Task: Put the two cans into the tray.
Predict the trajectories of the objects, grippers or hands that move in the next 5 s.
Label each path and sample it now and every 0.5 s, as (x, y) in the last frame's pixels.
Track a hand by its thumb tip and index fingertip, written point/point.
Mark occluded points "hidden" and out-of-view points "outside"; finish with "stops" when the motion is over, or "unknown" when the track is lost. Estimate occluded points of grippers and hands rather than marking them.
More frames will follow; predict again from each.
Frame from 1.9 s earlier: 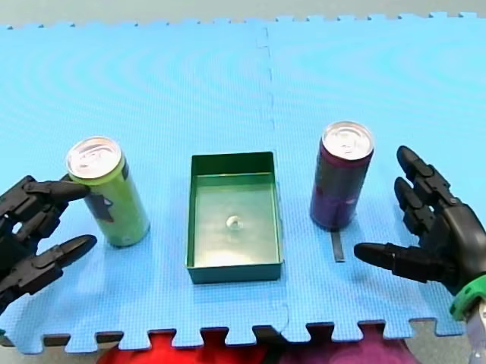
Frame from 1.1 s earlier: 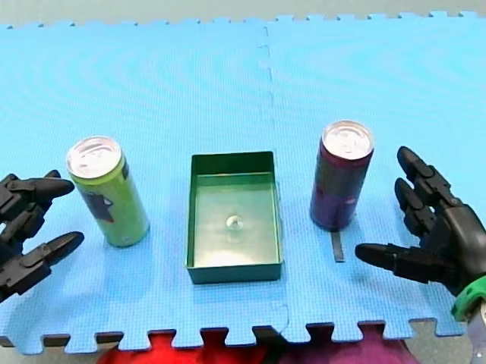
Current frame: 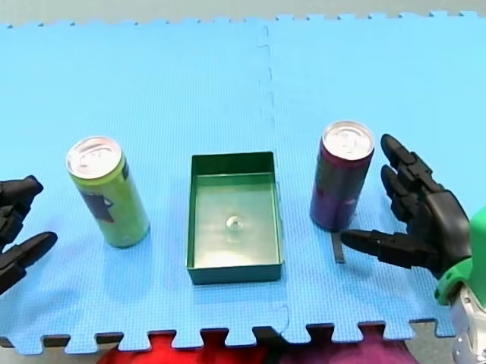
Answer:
left hand: (55, 236)/(41, 187) (54, 236)/(40, 187) (52, 235)/(38, 186) (52, 235)/(38, 186) (52, 235)/(37, 186) (52, 235)/(37, 186) (47, 235)/(32, 186) (43, 235)/(29, 186) (43, 236)/(28, 186) (43, 238)/(29, 188) (43, 239)/(29, 191)
right hand: (342, 237)/(384, 136) (331, 230)/(374, 131) (325, 220)/(368, 121) (319, 217)/(361, 118) (313, 214)/(354, 115) (308, 210)/(348, 111) (306, 205)/(347, 108) (306, 201)/(349, 105) (308, 197)/(353, 102) (306, 195)/(350, 99) (301, 196)/(336, 109)

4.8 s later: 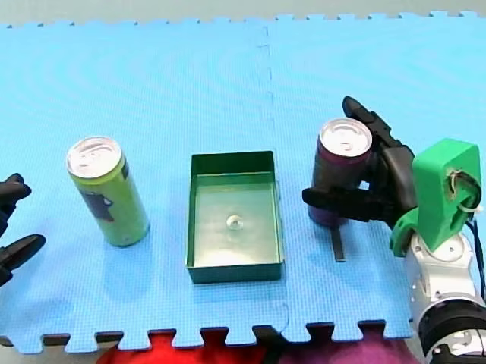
purple can: (339, 173) (337, 173) (339, 171) (342, 161) (333, 120) (322, 96) (300, 87) (264, 102) (248, 123) (245, 144) (247, 152)
left hand: (43, 239)/(29, 190) (43, 239)/(29, 191) (43, 240)/(29, 191) (44, 240)/(29, 192) (45, 240)/(31, 193) (50, 236)/(37, 190) (56, 233)/(43, 188) (60, 232)/(47, 187) (57, 235)/(45, 190) (56, 237)/(44, 193) (52, 240)/(41, 197)
right hand: (304, 195)/(345, 99) (298, 197)/(322, 124) (297, 195)/(319, 132) (298, 182)/(327, 120) (286, 141)/(321, 77) (273, 122)/(306, 52) (250, 117)/(279, 43) (217, 132)/(242, 58) (203, 153)/(225, 80) (202, 173)/(221, 103) (204, 180)/(222, 111)

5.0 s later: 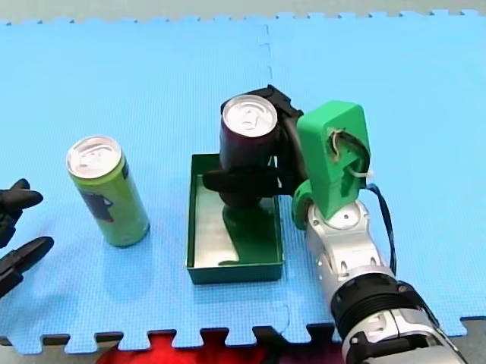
purple can: (247, 152) (249, 153) (252, 155) (255, 155) (258, 154) (257, 158) (258, 165) (258, 168) (258, 168) (259, 167) (255, 165)
left hand: (52, 240)/(41, 197) (48, 241)/(38, 199) (45, 242)/(35, 200) (43, 243)/(33, 202) (43, 243)/(32, 202) (43, 244)/(33, 203) (43, 245)/(33, 204) (44, 244)/(33, 203) (45, 240)/(35, 200) stops
right hand: (204, 180)/(222, 111) (207, 181)/(226, 112) (211, 181)/(230, 114) (214, 181)/(234, 114) (216, 182)/(234, 114) (217, 189)/(232, 120) (219, 195)/(232, 127) (220, 198)/(233, 130) (221, 198)/(234, 130) (222, 194)/(238, 115) (227, 197)/(249, 105)

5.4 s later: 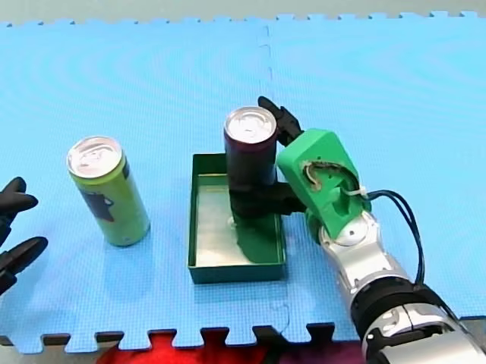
left hand: (46, 240)/(36, 201) (47, 240)/(37, 202) (47, 244)/(38, 206) (45, 243)/(36, 206) (43, 239)/(34, 200) (55, 235)/(34, 175) (68, 235)/(43, 169) (84, 252)/(66, 180) (82, 251)/(63, 175) (85, 250)/(58, 168) (87, 248)/(58, 164)
right hand: (232, 200)/(260, 99) (243, 196)/(259, 107) (286, 173)/(297, 99) (300, 162)/(309, 93) (336, 176)/(342, 108) (344, 192)/(352, 124) (353, 201)/(363, 133) (356, 205)/(367, 138) (358, 206)/(370, 138) (358, 207)/(373, 140) (358, 209)/(373, 142)

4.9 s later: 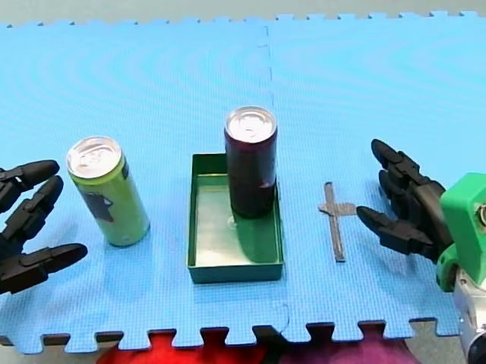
left hand: (86, 249)/(58, 165) (92, 244)/(62, 161) (94, 242)/(67, 159) (96, 239)/(72, 157) (99, 238)/(76, 156) (102, 236)/(81, 157) (104, 231)/(85, 153) (106, 219)/(87, 143) (107, 212)/(89, 136) (110, 214)/(95, 136) (111, 217)/(98, 138)

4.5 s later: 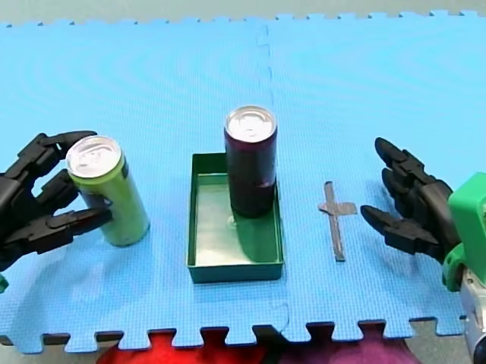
green can: (109, 191) (109, 191) (109, 192) (109, 191) (109, 191) (109, 191) (109, 191) (109, 191) (111, 191) (113, 191) (119, 185)
left hand: (110, 214)/(95, 136) (111, 217)/(98, 138) (111, 219)/(101, 140) (112, 213)/(100, 135) (115, 207)/(101, 130) (120, 207)/(106, 128) (124, 211)/(114, 132) (127, 215)/(119, 136) (129, 212)/(121, 135) (132, 209)/(124, 133) (145, 201)/(128, 127)

